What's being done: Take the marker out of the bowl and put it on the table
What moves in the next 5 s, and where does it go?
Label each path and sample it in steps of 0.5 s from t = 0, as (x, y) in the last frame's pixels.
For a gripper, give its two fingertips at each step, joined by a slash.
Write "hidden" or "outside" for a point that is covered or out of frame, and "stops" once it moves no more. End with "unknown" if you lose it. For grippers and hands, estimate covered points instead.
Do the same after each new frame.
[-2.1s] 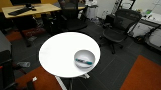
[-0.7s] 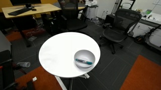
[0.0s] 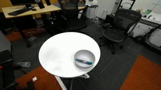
gripper: (44, 8)/(49, 5) (54, 10)/(61, 6) (58, 13)/(64, 9) (58, 15)/(65, 10) (64, 26)/(69, 20) (71, 37)/(75, 29) (74, 44)/(77, 36) (76, 49)/(80, 41) (80, 54)/(83, 46) (81, 56)/(83, 47) (83, 59)/(85, 50)

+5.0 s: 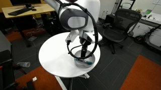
teal marker: (84, 61) (84, 61) (84, 61) (84, 61) (84, 61) (84, 61) (84, 61) (84, 61) (87, 56) (88, 50) (83, 43)
gripper: (83, 59)/(85, 50) (83, 61)/(85, 53) (83, 63)/(85, 54) (84, 64)/(85, 56) (84, 65)/(86, 57) (85, 65)/(86, 58) (84, 64)/(85, 61) (84, 63)/(85, 61) (88, 58)/(88, 57) (89, 52)/(90, 51) (85, 46)/(85, 44)

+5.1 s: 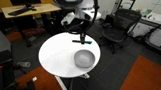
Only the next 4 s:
teal marker: (82, 42) (70, 37) (58, 40) (54, 46) (52, 53) (53, 55) (55, 57) (55, 59) (56, 59)
gripper: (83, 44)/(83, 42) (71, 38)/(72, 37) (59, 41)/(59, 39) (54, 49)/(54, 47) (53, 54)/(54, 53) (53, 57)/(54, 56) (56, 57)/(56, 55) (57, 58)/(60, 51) (59, 57)/(62, 49)

